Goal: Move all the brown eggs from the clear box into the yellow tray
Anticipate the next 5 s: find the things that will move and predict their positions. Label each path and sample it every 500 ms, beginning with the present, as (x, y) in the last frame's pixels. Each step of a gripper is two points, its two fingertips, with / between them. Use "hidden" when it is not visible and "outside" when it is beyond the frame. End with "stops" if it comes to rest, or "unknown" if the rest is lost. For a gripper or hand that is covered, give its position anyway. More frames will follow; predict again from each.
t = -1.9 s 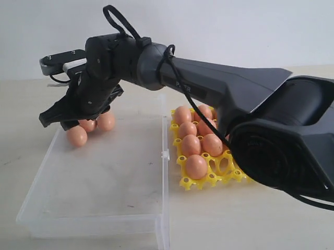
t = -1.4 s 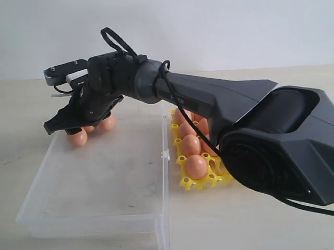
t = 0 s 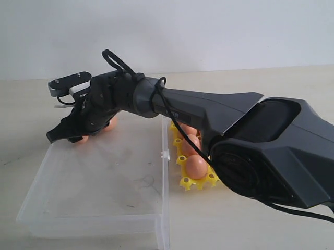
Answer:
brown egg: (79, 134) (77, 129) (121, 131) (187, 131) (217, 140) (222, 142) (220, 143) (220, 146) (219, 150) (219, 153) (219, 153)
robot's right gripper: (70, 135)/(89, 127) (67, 130)/(87, 121) (87, 129)/(109, 120) (174, 132)/(197, 124) (211, 147)/(233, 141) (219, 145)/(242, 140) (211, 150)/(233, 144) (215, 162)/(237, 156) (211, 162)/(234, 157) (209, 160)/(231, 155) (209, 160)/(231, 154)

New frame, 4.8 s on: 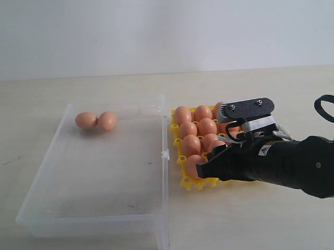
brown egg: (219, 153) (219, 153) (222, 164) stops
brown egg: (107, 121) (107, 121) (107, 121) (107, 121) (107, 121) (107, 121) (107, 121) (107, 121) (107, 121) (106, 120) (97, 112)
robot's right gripper: (209, 160)/(231, 154) (209, 160)/(231, 154) (207, 162)/(234, 156) (207, 138)/(236, 133) (173, 113)/(197, 109) (96, 122)/(111, 117) (91, 108)/(115, 108) (96, 107)/(120, 108) (99, 115)/(122, 117) (98, 114)/(119, 116) (91, 113)/(113, 113)

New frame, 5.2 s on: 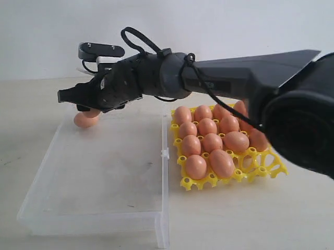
brown egg: (91, 108) (140, 107) (208, 115) (244, 132) (257, 142) (249, 152) (248, 153) (246, 153) (245, 154) (245, 155) (244, 158)
robot's right gripper: (81, 102)/(105, 102) (123, 114)/(148, 110) (198, 114)/(226, 104) (222, 141)/(250, 136) (240, 140)/(268, 138) (235, 149)/(260, 147) (235, 144)/(260, 142) (232, 152)/(257, 148) (229, 148)/(254, 145) (228, 154)/(253, 150) (227, 155)/(254, 151)

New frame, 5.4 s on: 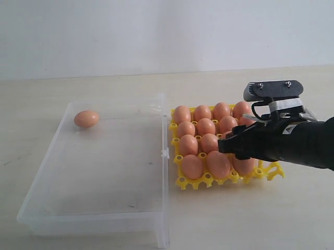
robot's right gripper: (227, 142)/(255, 139) (209, 130)/(237, 127) (154, 116)/(174, 112) (80, 114)/(107, 112) (75, 104)/(102, 107) (80, 116)/(105, 119) (80, 115)/(104, 119) (78, 117)/(99, 120) (92, 111)/(92, 111) (85, 104)/(92, 103) (79, 120)/(101, 111)

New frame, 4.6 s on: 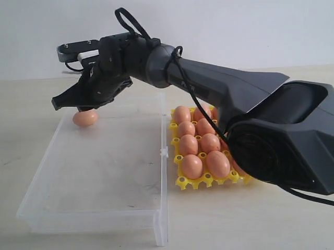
robot's right gripper: (81, 107)/(94, 103) (78, 119)/(100, 110) (81, 130)/(103, 120) (79, 124)/(100, 115) (78, 120)/(97, 112) (85, 129)/(85, 129) (64, 114)/(85, 103) (69, 117)/(89, 106) (71, 123)/(91, 113) (73, 123)/(93, 114) (72, 124)/(92, 116)

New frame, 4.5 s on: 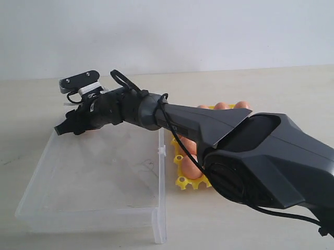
brown egg: hidden hidden hidden hidden (78, 122) (93, 104) hidden (265, 144) (268, 147) (273, 150) (276, 153)
robot's right gripper: (73, 122)/(93, 114) (72, 124)/(92, 116) (72, 122)/(90, 115) (72, 125)/(91, 118) (67, 132)/(86, 121) (83, 114)/(102, 98) (85, 121)/(106, 105) (229, 142)/(251, 131) (271, 173)/(292, 158) (265, 164)/(284, 150) (264, 162)/(282, 147)

